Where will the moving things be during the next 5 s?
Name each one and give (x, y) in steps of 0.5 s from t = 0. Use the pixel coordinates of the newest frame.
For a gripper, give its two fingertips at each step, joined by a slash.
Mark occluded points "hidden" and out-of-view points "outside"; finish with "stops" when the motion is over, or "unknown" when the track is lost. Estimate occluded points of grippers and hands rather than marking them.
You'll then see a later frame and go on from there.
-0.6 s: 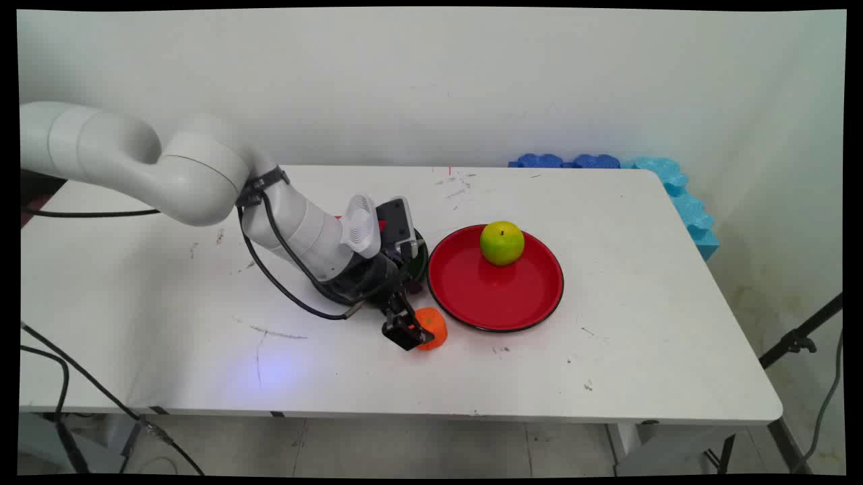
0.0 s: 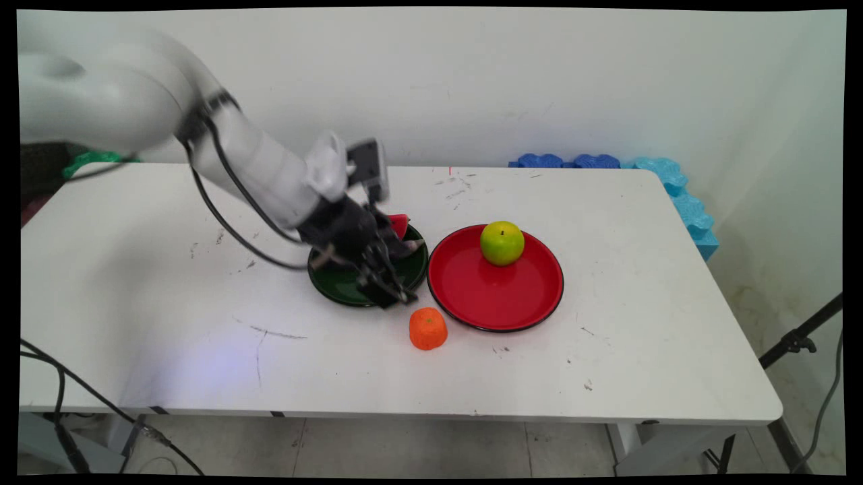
purple eggplant: (369, 253) (369, 253) (369, 253) (369, 253) (369, 253) (369, 253) (372, 257) (378, 251) (388, 237) (406, 244) (421, 294)
black robot gripper: (405, 303)/(409, 272) (374, 279)/(378, 244) (343, 254)/(348, 217) (343, 267)/(349, 229) (350, 279)/(355, 240) (357, 284)/(360, 247) (360, 277)/(360, 253) (363, 265)/(364, 245) (370, 251)/(372, 230) (385, 263)/(387, 239) (399, 313)/(401, 289)

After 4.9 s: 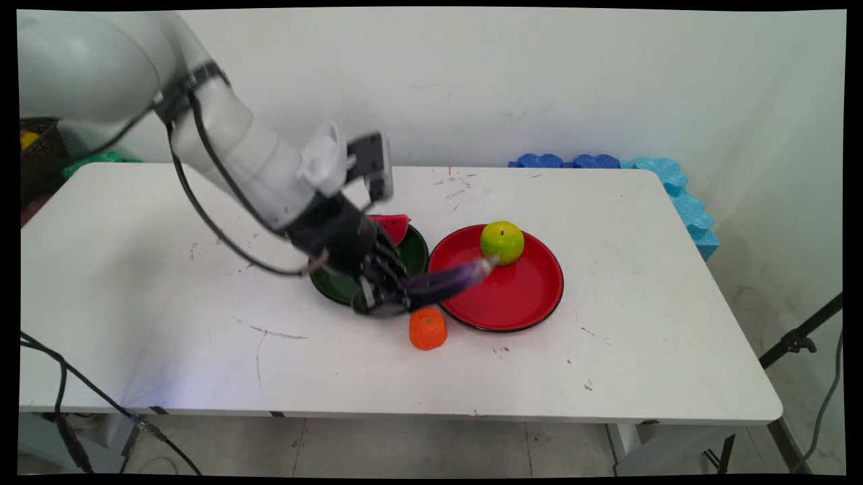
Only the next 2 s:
purple eggplant: (421, 290) (423, 323) (426, 356) (432, 361) (437, 366)
black robot gripper: (398, 309)/(401, 284) (404, 341)/(406, 317) (410, 373)/(411, 349) (415, 385)/(417, 342) (419, 395)/(422, 337)

